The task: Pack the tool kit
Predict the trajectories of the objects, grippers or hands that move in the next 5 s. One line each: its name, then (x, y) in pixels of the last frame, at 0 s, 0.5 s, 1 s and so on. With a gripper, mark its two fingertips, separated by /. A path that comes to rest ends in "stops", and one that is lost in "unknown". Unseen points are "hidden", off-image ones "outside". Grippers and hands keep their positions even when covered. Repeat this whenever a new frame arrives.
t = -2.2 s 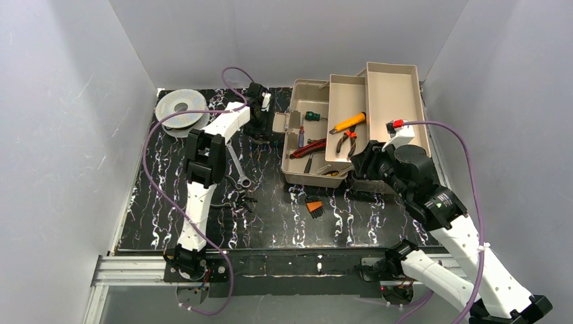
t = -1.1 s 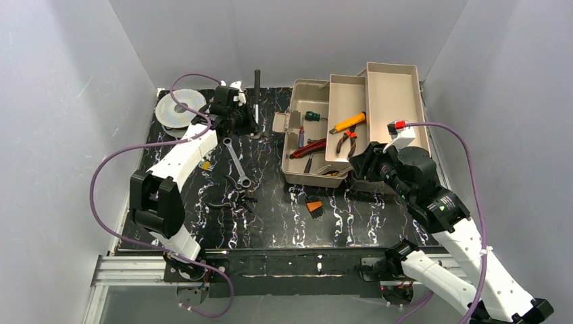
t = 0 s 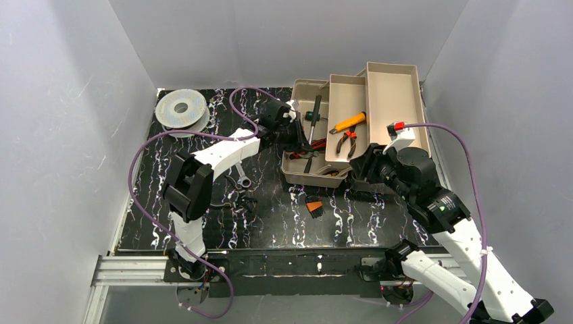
black-handled hammer: (313, 126) (314, 132) (314, 142) stops
robot's left gripper: (310, 149)/(311, 148) (307, 149)/(316, 148) (284, 134)/(307, 134) (243, 163)/(268, 162) (236, 178)/(260, 176) (235, 179)/(259, 178) (236, 179)/(260, 177) (235, 178)/(259, 176) (235, 178)/(259, 176) (235, 178)/(259, 176) (239, 174)/(263, 173)
robot's right gripper: (351, 160)/(363, 160) (351, 160)/(363, 160) (328, 175)/(343, 172) (309, 198)/(331, 191) (305, 210)/(326, 204) (302, 210)/(323, 203) (302, 210)/(323, 203) (303, 206)/(323, 201) (308, 206)/(321, 203) (311, 208)/(324, 204) (326, 149)/(342, 146)

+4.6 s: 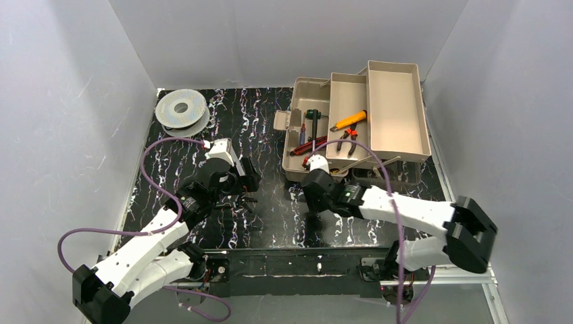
small hex key set in yellow holder: hidden hidden hidden hidden hidden (207, 166) (207, 165) (208, 164) (222, 150) (275, 130) (347, 111)
robot's left gripper: (235, 178)/(259, 176) (244, 171)/(268, 171) (265, 163)/(288, 163) (261, 159)/(285, 157) (205, 168)/(228, 154) (193, 172)/(208, 157) (199, 175)/(210, 161) (206, 167)/(208, 164) (208, 160)/(211, 155) (277, 129)/(281, 125) (357, 107)/(360, 104)
robot's right gripper: (310, 202)/(323, 197) (343, 133)/(359, 131) (385, 113)/(409, 120) (370, 123)/(393, 128) (329, 143)/(348, 140) (319, 146)/(337, 141) (321, 147)/(340, 142) (323, 146)/(341, 141) (312, 152)/(329, 146) (320, 144)/(338, 141) (398, 129)/(421, 136)

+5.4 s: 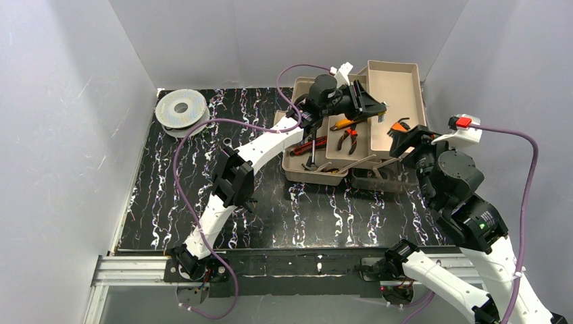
beige toolbox with translucent lid: (355, 126) (355, 126) (355, 126) (355, 126) (355, 126) (355, 126) (355, 126) (344, 129) (327, 135) stops
black-handled hammer: (313, 141) (313, 141) (313, 141) (313, 141) (313, 141) (313, 141) (313, 141) (303, 144) (287, 151) stops
black hex key set in orange holder: (397, 129) (397, 129) (397, 129) (397, 129) (397, 129) (397, 129) (397, 129) (386, 133) (369, 138) stops
small hex key set in yellow holder: (381, 114) (381, 121) (384, 124) (384, 124) (384, 124) (384, 124) (384, 124) (373, 127) (356, 132) stops
robot's left gripper: (380, 109)/(384, 107) (372, 112)/(388, 109) (337, 112)/(360, 117) (254, 135)/(281, 140) (242, 149)/(268, 150) (265, 148)/(288, 150) (270, 158)/(286, 159) (269, 159)/(269, 159) (254, 168)/(254, 168) stops
robot's right gripper: (395, 130)/(418, 137) (395, 130)/(418, 137) (369, 140)/(393, 142) (362, 157)/(383, 156) (362, 161)/(384, 159) (363, 162)/(383, 161) (361, 165)/(382, 163) (357, 161)/(378, 160) (384, 122)/(408, 126) (425, 145)/(440, 161) (391, 157)/(400, 169)

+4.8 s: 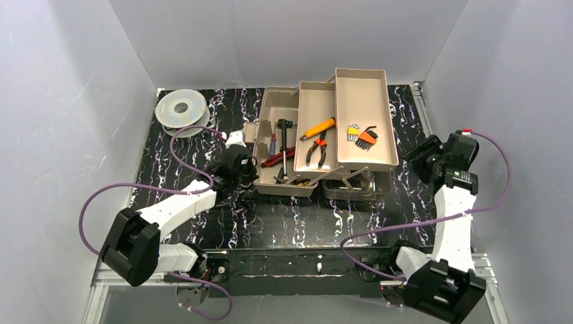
beige toolbox with translucent lid: (325, 135) (325, 135) (325, 135) (320, 135) (316, 133) (308, 128) (299, 126) (287, 128) (292, 129) (298, 132) (300, 135)
black hex key set in orange holder: (367, 138) (367, 138) (366, 138) (352, 137) (335, 134) (319, 134) (307, 134) hidden (299, 141) (304, 143) (307, 145)
small hex key set in yellow holder: (353, 132) (353, 132) (353, 132) (339, 130) (329, 127) hidden hidden hidden (285, 136) hidden hidden
robot's left gripper: (253, 170)/(254, 169) (254, 169)/(254, 169) (254, 169)/(254, 169) (253, 168)/(253, 168) (254, 168)/(254, 168) (254, 168)/(254, 168) (254, 168)/(254, 168) (255, 168)/(255, 168) (259, 170)/(261, 170) (255, 178)/(270, 178) (235, 172)/(250, 165)
robot's right gripper: (403, 154)/(413, 168) (386, 160)/(394, 171) (386, 165)/(386, 165) (391, 157)/(391, 157) (385, 144)/(385, 144) (355, 116)/(355, 116) (289, 112)/(292, 109) (276, 111)/(293, 100) (324, 126)/(345, 123) (323, 139)/(344, 138) (323, 138)/(343, 138)

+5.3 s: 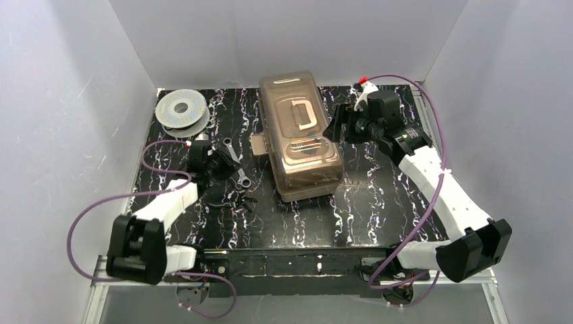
robot's left gripper: (240, 167)/(241, 166) (255, 158)/(255, 158) (267, 145)/(267, 145) (268, 143)/(268, 143) (268, 144)/(268, 144) (265, 141)/(265, 141) (261, 137)/(261, 137) (265, 134)/(265, 134) (269, 137)/(269, 137) (267, 147)/(267, 147) (271, 150)/(271, 150)
robot's right gripper: (324, 132)/(344, 133) (317, 123)/(335, 126) stops

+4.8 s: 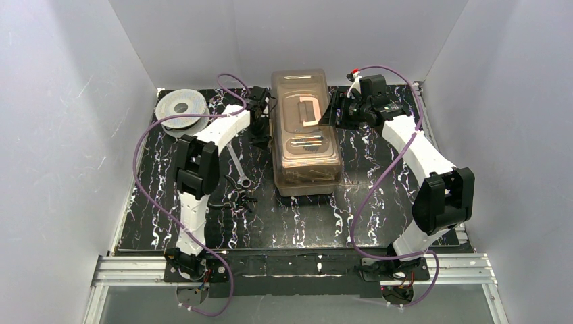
robot's left gripper: (267, 149)/(267, 149) (279, 153)/(279, 153) (273, 147)/(273, 147) (260, 138)/(261, 138) (271, 136)/(271, 136) (271, 137)/(271, 137) (272, 130)/(272, 130) (256, 135)/(256, 135) (201, 168)/(228, 165) (193, 177)/(218, 175) (195, 162)/(218, 161)
robot's right gripper: (319, 122)/(334, 125) (320, 122)/(336, 125) (321, 122)/(337, 125) (335, 118)/(352, 123) (342, 118)/(360, 123) (345, 126)/(363, 131) (348, 124)/(366, 130) (363, 135)/(382, 141) (371, 161)/(393, 165) (375, 166)/(395, 170) (384, 159)/(404, 163)

